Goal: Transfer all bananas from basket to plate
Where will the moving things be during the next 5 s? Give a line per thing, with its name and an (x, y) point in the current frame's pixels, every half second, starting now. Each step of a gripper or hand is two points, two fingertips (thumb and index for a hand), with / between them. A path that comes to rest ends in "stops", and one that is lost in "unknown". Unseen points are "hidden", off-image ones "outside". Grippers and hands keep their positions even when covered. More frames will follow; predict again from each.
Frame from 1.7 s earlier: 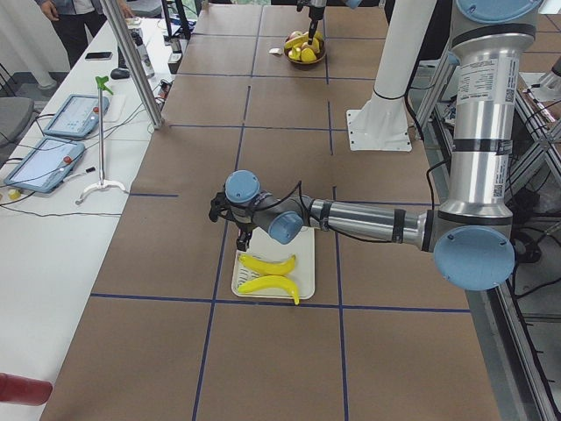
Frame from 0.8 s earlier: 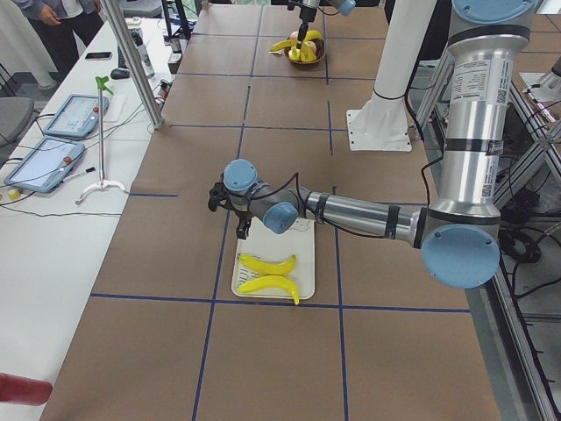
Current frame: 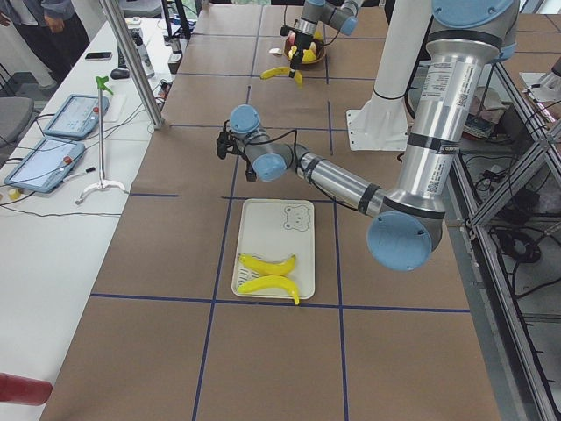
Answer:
yellow banana: (281, 73) hidden hidden hidden hidden (288, 106) (288, 107) (288, 107) (286, 114) (284, 120) (282, 129)
hand on the left: (62, 25)/(59, 32) (60, 32)/(57, 37) (58, 38)/(54, 43) (37, 38)/(34, 43) (17, 39)/(14, 44) (7, 40)/(4, 45) (9, 42)/(6, 47) (10, 44)/(7, 49) stops
robot's left gripper: (254, 178)/(257, 156) (267, 138)/(266, 117) (276, 119)/(274, 98) (282, 113)/(280, 93) (285, 112)/(283, 95) (285, 110)/(284, 100) (285, 110)/(284, 102) (284, 109)/(283, 102) (279, 118)/(278, 111) (273, 128)/(272, 121) (278, 132)/(277, 126)
robot's right gripper: (291, 79)/(293, 78) (293, 96)/(294, 95) (291, 106)/(293, 106) (297, 110)/(298, 110) (299, 110)/(300, 111) (299, 110)/(301, 111) (299, 109)/(301, 110) (298, 101)/(301, 104) (291, 95)/(296, 94) (290, 83)/(296, 77) (290, 76)/(295, 69)

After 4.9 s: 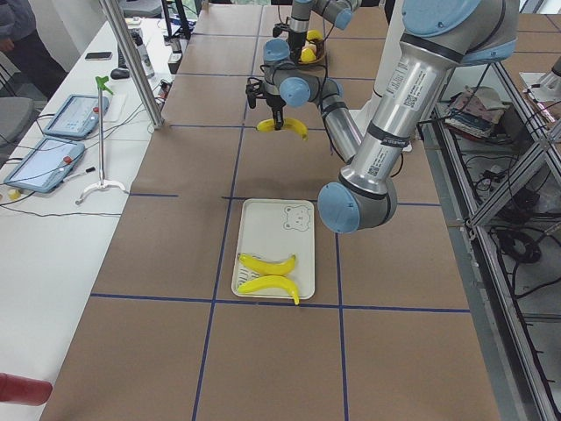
yellow banana: (283, 126) (277, 148) (272, 171) (268, 201) (265, 230) (264, 240) (264, 244) stops
robot's left gripper: (278, 130)/(277, 124) (276, 151)/(276, 146) (264, 174)/(263, 168) (259, 201)/(257, 194) (258, 235)/(255, 228) (258, 250)/(255, 242) (260, 247)/(254, 224) (269, 221)/(265, 197) (272, 212)/(270, 189) stops
robot's right gripper: (290, 77)/(295, 70) (290, 70)/(295, 61) (294, 61)/(297, 52) (294, 61)/(297, 51) (294, 60)/(297, 50) (294, 60)/(297, 50) (294, 58)/(297, 49) (300, 44)/(301, 34) (307, 35)/(307, 25) (309, 37)/(307, 30) (312, 39)/(306, 32)

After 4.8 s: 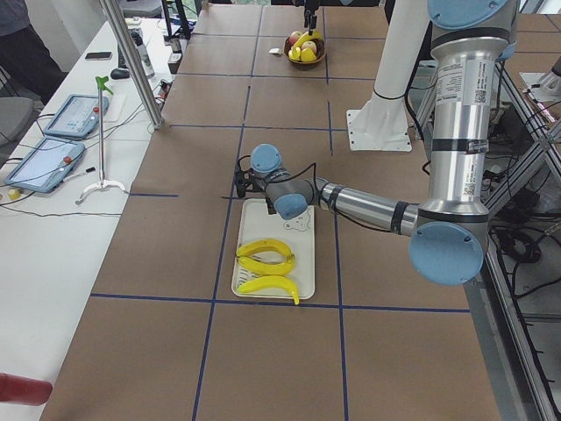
yellow banana: (306, 39) (306, 38) (305, 38) (304, 37) (301, 33) (297, 29) (289, 31) (281, 39) (284, 56) (287, 73) (288, 84)
hand on the left: outside outside outside (19, 4)/(15, 8) (19, 10)/(15, 16) (19, 15)/(16, 24) outside outside outside (63, 30)/(60, 36) (56, 38)/(54, 44)
robot's left gripper: (272, 210)/(270, 187) (272, 208)/(270, 184) (272, 207)/(270, 184) (272, 206)/(270, 183) (271, 206)/(269, 183) (269, 201)/(267, 178) (265, 181)/(265, 158) (273, 145)/(273, 123) (279, 124)/(278, 102) (281, 106)/(277, 85) (280, 98)/(275, 78)
robot's right gripper: (311, 38)/(307, 31) (314, 39)/(307, 32) (314, 41)/(307, 34) (314, 42)/(308, 37) (312, 41)/(309, 38) (307, 32)/(304, 30) (294, 33)/(292, 31) (286, 42)/(285, 41) (284, 60)/(284, 59) (287, 75)/(287, 75) (295, 88)/(295, 89)

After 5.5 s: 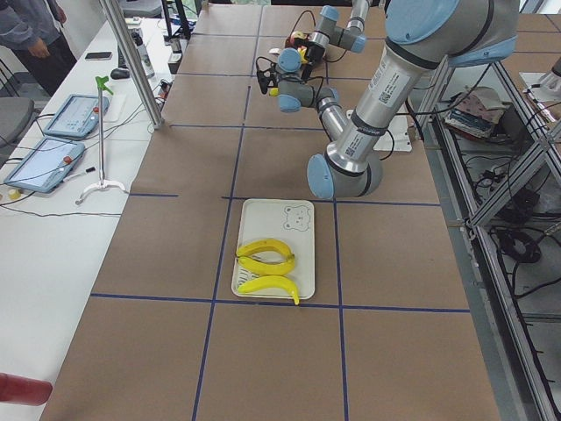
yellow banana: (289, 92) (289, 92) (289, 92) (289, 94) (291, 104) (292, 115) (292, 132) (287, 155) (278, 184) (268, 213) (265, 227)
hand on the left: (46, 50)/(45, 56) (41, 62)/(41, 68) (46, 67)/(47, 74) (53, 68)/(55, 74) (40, 67)/(42, 73) (36, 64)/(38, 71) (62, 54)/(64, 61) (74, 49)/(76, 55) (73, 46)/(74, 53) (72, 43)/(72, 51) (76, 41)/(77, 49)
hand on the right: (60, 18)/(63, 23) (62, 24)/(65, 30) (59, 26)/(62, 31) (56, 24)/(59, 30) (72, 28)/(78, 33) (84, 31)/(93, 35) outside outside outside (91, 20)/(95, 25) (93, 16)/(97, 21)
robot's left gripper: (281, 100)/(275, 81) (282, 99)/(278, 84) (281, 95)/(279, 88) (280, 97)/(278, 89) (277, 112)/(274, 104) (282, 120)/(281, 113) (286, 140)/(284, 133) (269, 164)/(265, 158) (259, 194)/(253, 187) (254, 224)/(248, 217) (251, 245)/(245, 237)
robot's right gripper: (299, 91)/(299, 93) (299, 92)/(299, 93) (299, 91)/(299, 93) (300, 87)/(299, 90) (293, 81)/(294, 83) (285, 69)/(289, 67) (290, 58)/(293, 50) (297, 45)/(296, 34) stops

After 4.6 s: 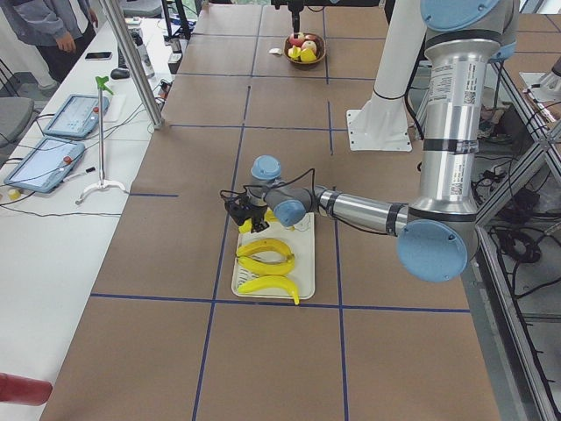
yellow banana: (266, 221) (264, 229) (263, 237) hidden hidden hidden hidden hidden hidden hidden hidden
hand on the left: (72, 42)/(72, 50) (77, 41)/(79, 48) (83, 39)/(87, 47) stops
hand on the right: (91, 20)/(95, 25) (94, 15)/(98, 20) (97, 9)/(101, 14) (99, 10)/(103, 15) (101, 13)/(105, 18) (102, 16)/(106, 22) stops
robot's left gripper: (253, 233)/(247, 225) (251, 245)/(245, 237) (249, 243)/(236, 223) (241, 255)/(237, 229) (236, 278)/(243, 252) (244, 301)/(254, 271) (251, 311)/(259, 280) (250, 310)/(259, 278) (256, 310)/(265, 279) (262, 314)/(270, 282) (263, 314)/(271, 282)
robot's right gripper: (297, 40)/(296, 30) (297, 40)/(296, 30) (296, 39)/(295, 29) (293, 34)/(292, 24) (292, 21)/(289, 12) (296, 7)/(292, 0) (303, 3)/outside (305, 3)/outside (304, 2)/outside (297, 0)/outside (297, 2)/outside

